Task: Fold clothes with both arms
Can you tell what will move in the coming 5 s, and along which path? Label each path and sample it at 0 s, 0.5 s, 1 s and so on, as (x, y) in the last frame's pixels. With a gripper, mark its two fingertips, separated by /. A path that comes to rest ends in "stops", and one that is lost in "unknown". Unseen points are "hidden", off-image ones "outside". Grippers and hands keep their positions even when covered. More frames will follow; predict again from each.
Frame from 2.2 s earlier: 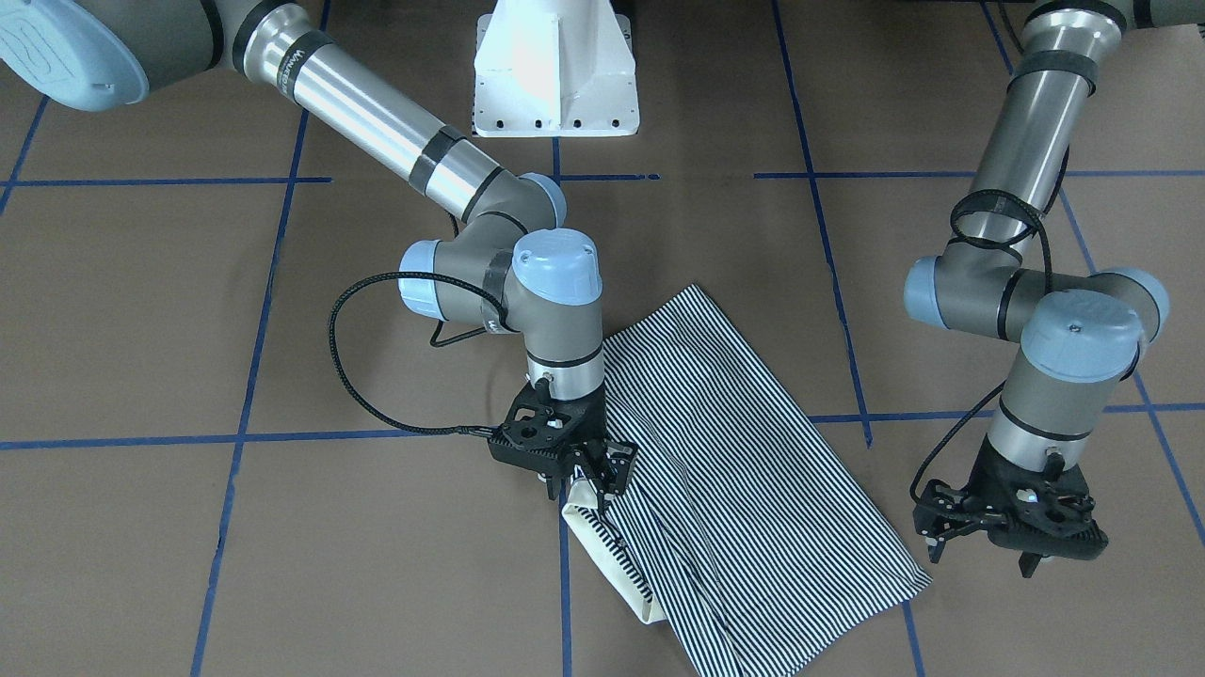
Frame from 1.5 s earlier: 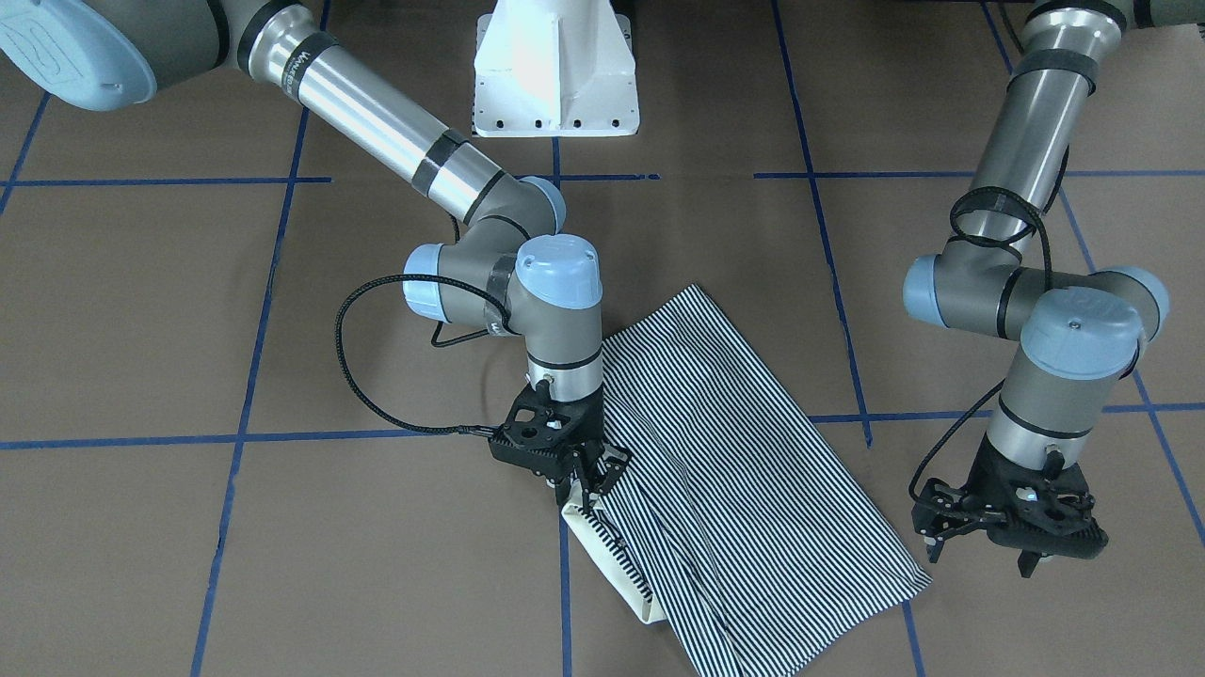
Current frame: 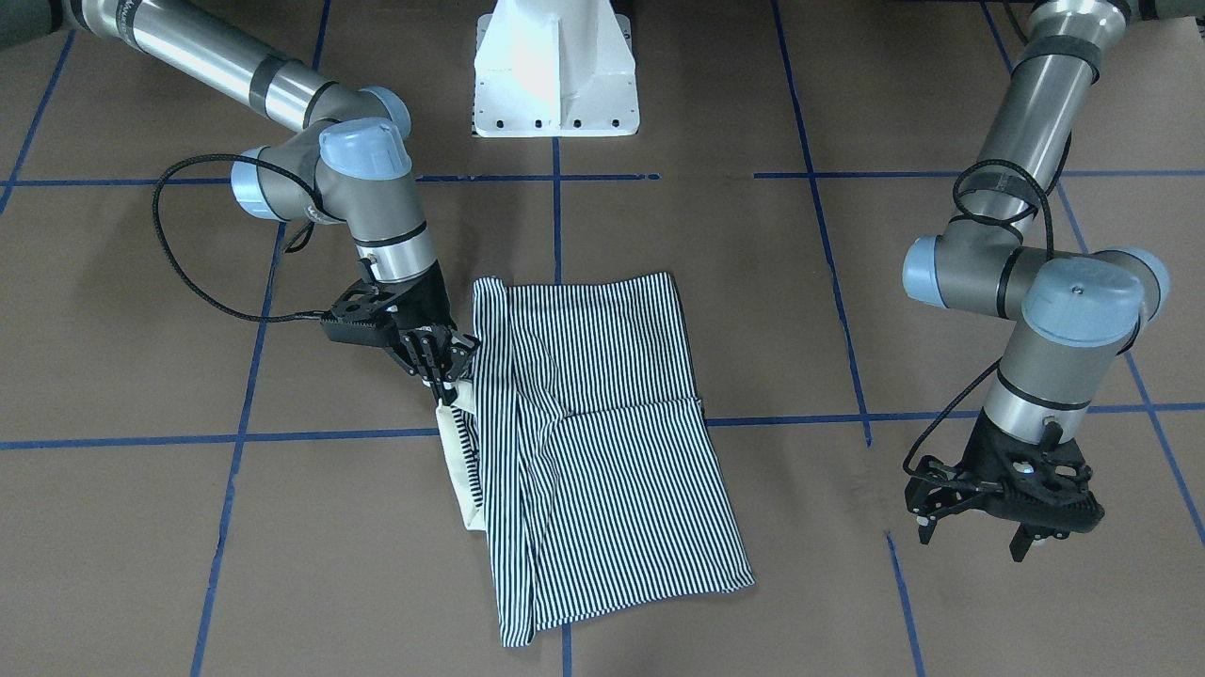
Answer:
striped shirt with white collar: (591, 455) (575, 449) (568, 445) stops
robot's left gripper: (1011, 557)/(926, 540) (999, 554)/(914, 536) (981, 541)/(898, 521) (875, 469)/(803, 451) (733, 321)/(675, 311) (672, 280)/(638, 281) (665, 287)/(635, 289) (663, 287)/(633, 289) (661, 284)/(630, 286) (655, 282)/(631, 284) (648, 281)/(631, 282)
robot's right gripper: (452, 404)/(449, 404) (427, 385)/(422, 384) (433, 373)/(391, 369) (412, 307)/(351, 312) (405, 279)/(345, 287) stops

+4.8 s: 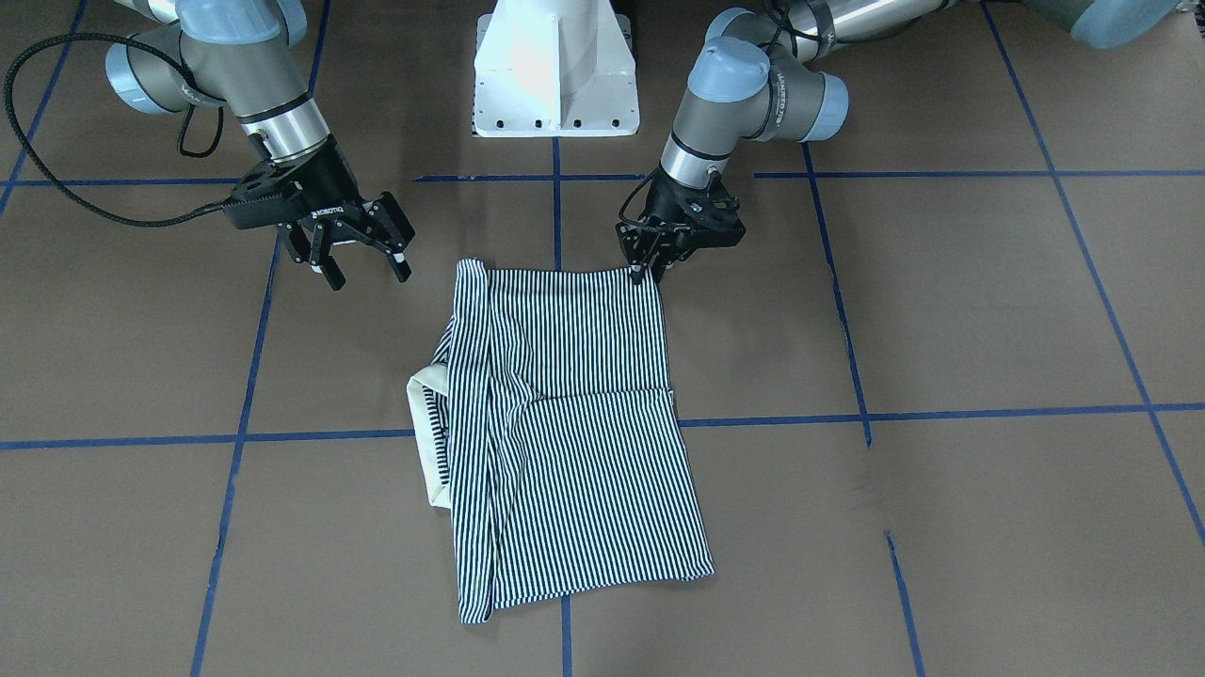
robot's left gripper: (652, 282)/(632, 283) (636, 280)/(635, 280) (630, 276)/(628, 276) stops
robot's right gripper: (405, 280)/(345, 288) (406, 281)/(346, 288) (455, 283)/(402, 275) (501, 295)/(454, 279) (514, 306)/(465, 287) (522, 316)/(476, 297) (520, 315)/(477, 296) (516, 308)/(474, 290) (514, 306)/(477, 290) (510, 304)/(486, 294) (506, 298)/(499, 295)

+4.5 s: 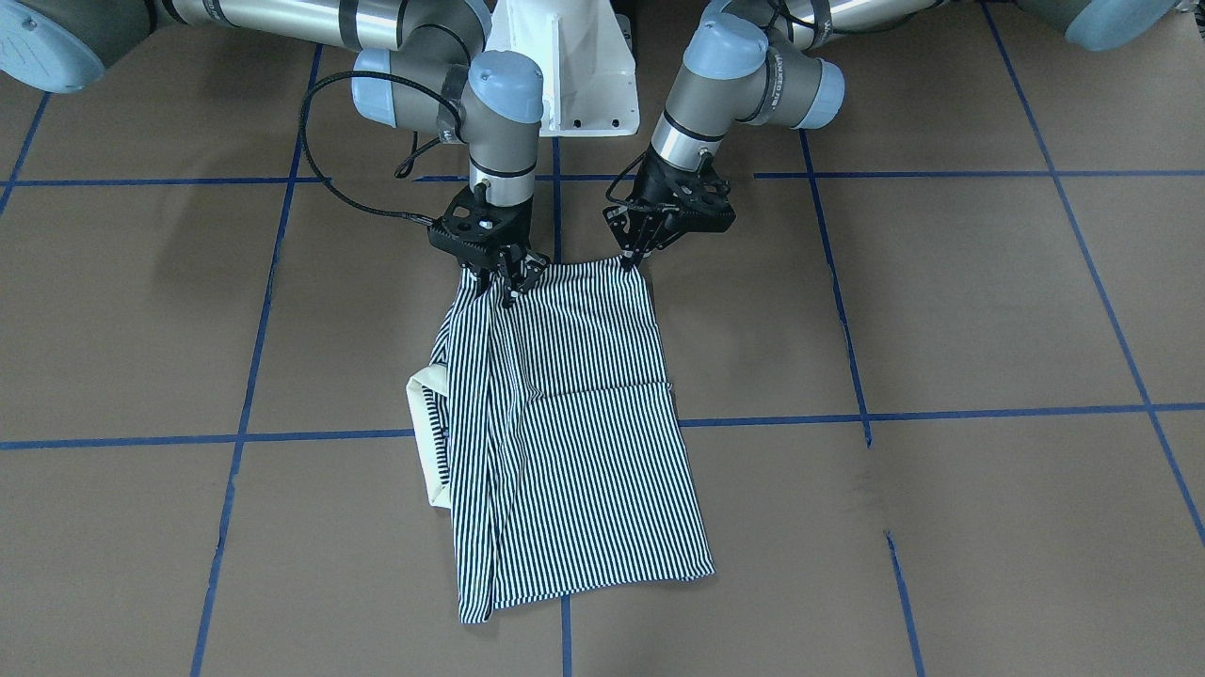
striped shirt with white collar: (563, 442) (563, 440) (563, 439) (562, 401) (562, 346) (562, 323) (563, 359) (563, 376) stops
robot's left gripper: (626, 270)/(625, 270) (625, 270)/(624, 270) (623, 264)/(622, 264) (625, 180)/(624, 180) (633, 131)/(632, 131) (631, 177)/(630, 177) (648, 249)/(646, 249) (658, 349)/(657, 349) (670, 407)/(669, 407) (682, 412)/(661, 413) (741, 422)/(674, 412)
robot's right gripper: (510, 304)/(486, 294) (506, 298)/(499, 295) (505, 291)/(502, 290) (484, 220)/(481, 219) (481, 183)/(477, 182) (482, 238)/(479, 237) (494, 335)/(491, 334) (505, 392)/(502, 391) (505, 412)/(502, 410) (511, 417)/(500, 413) (555, 413)/(492, 398)

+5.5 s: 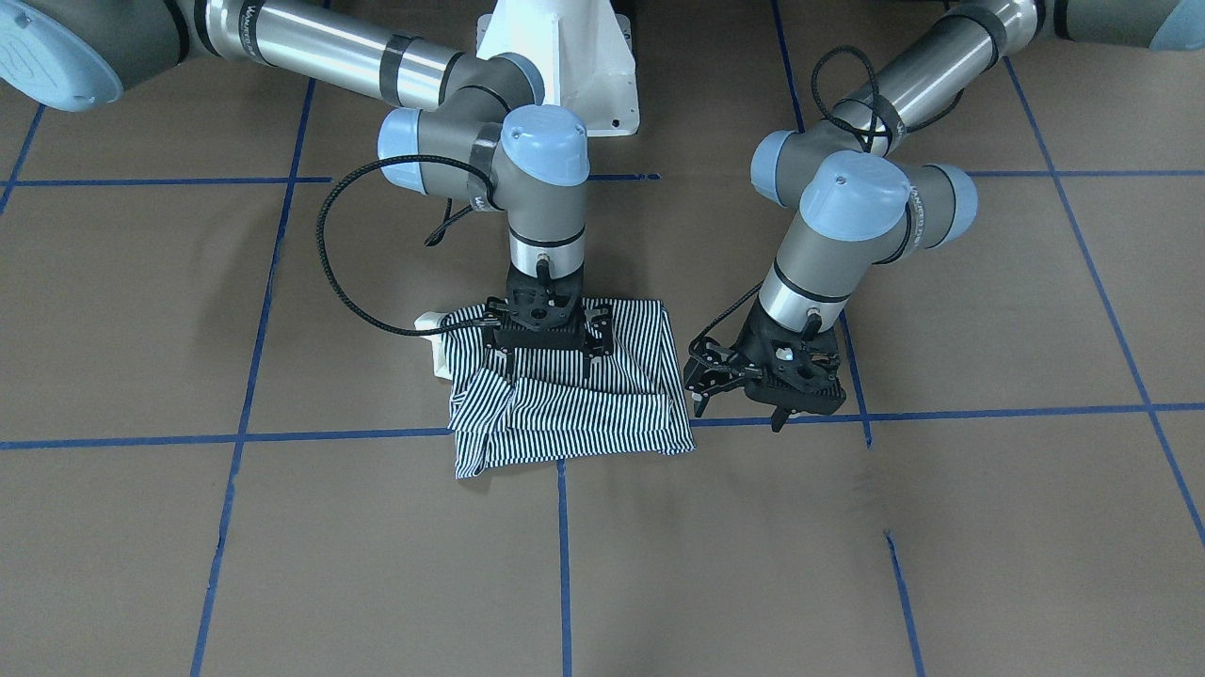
robot's left gripper: (770, 428)/(699, 413) (771, 428)/(700, 414) (771, 428)/(700, 414) (769, 425)/(698, 410) (762, 417)/(692, 406) (694, 390)/(626, 388) (672, 399)/(606, 401) (713, 441)/(645, 445) (798, 509)/(726, 513) (808, 488)/(731, 484) (994, 421)/(898, 401)
robot's right gripper: (585, 374)/(515, 370) (573, 370)/(507, 369) (550, 400)/(483, 397) (507, 481)/(434, 476) (501, 512)/(420, 507) (510, 500)/(427, 497) (504, 496)/(421, 493) (501, 496)/(418, 493) (501, 494)/(418, 492) (468, 465)/(385, 466) (256, 409)/(159, 425)

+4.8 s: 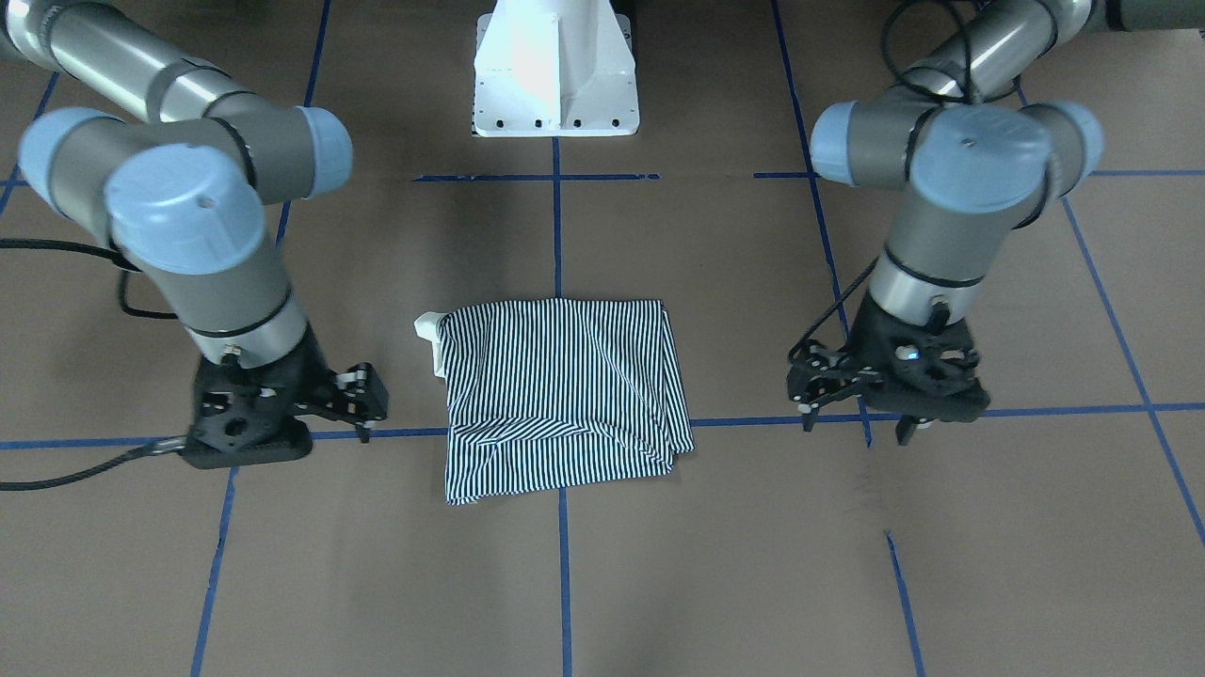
robot's left gripper: (887, 444)/(802, 431) (1182, 396)/(1069, 369) outside outside outside stops
robot's right gripper: (367, 437)/(278, 446) (67, 359)/outside outside outside outside outside outside outside outside outside outside

